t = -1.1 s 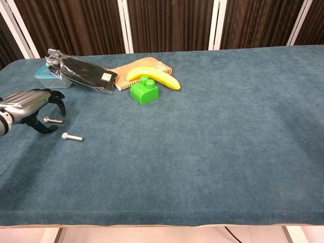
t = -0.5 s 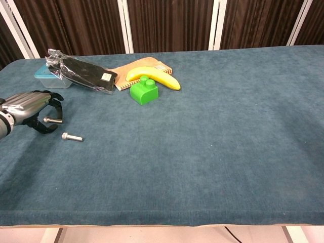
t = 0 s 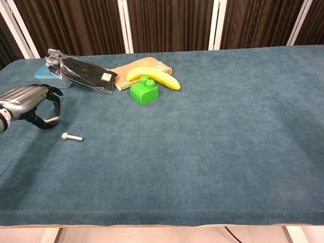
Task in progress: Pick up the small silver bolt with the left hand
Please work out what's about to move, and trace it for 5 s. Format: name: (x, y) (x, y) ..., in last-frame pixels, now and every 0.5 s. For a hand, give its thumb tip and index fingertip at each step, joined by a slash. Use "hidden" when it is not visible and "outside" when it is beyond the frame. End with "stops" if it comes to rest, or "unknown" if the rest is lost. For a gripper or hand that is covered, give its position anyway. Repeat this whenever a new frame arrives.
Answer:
small silver bolt: (52, 119) (46, 114) (43, 115) (40, 115) (36, 114) (32, 114) (32, 114) hidden hidden hidden hidden
small silver bolt: (72, 137) (72, 137) (72, 137) (72, 137) (72, 137) (72, 137) (72, 137) (72, 137) (72, 137) (71, 138) (66, 131)
left robot hand: (56, 123)/(57, 118) (50, 116)/(49, 112) (47, 118)/(45, 113) (43, 118)/(41, 113) (39, 116)/(38, 110) (39, 114)/(43, 103) (60, 117)/(68, 101) (76, 136)/(83, 126) (77, 141)/(81, 135) (76, 142)/(76, 137) (71, 134)/(71, 129)

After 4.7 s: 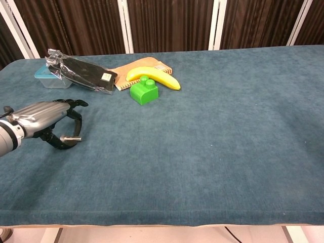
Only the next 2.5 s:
small silver bolt: (70, 139) (63, 125) (64, 133) (60, 133) (57, 134) (53, 135)
left robot hand: (76, 142)/(75, 137) (68, 129)/(68, 124) (68, 135)/(67, 131) (64, 135)/(63, 130) (59, 135)/(58, 131) (54, 136)/(55, 130)

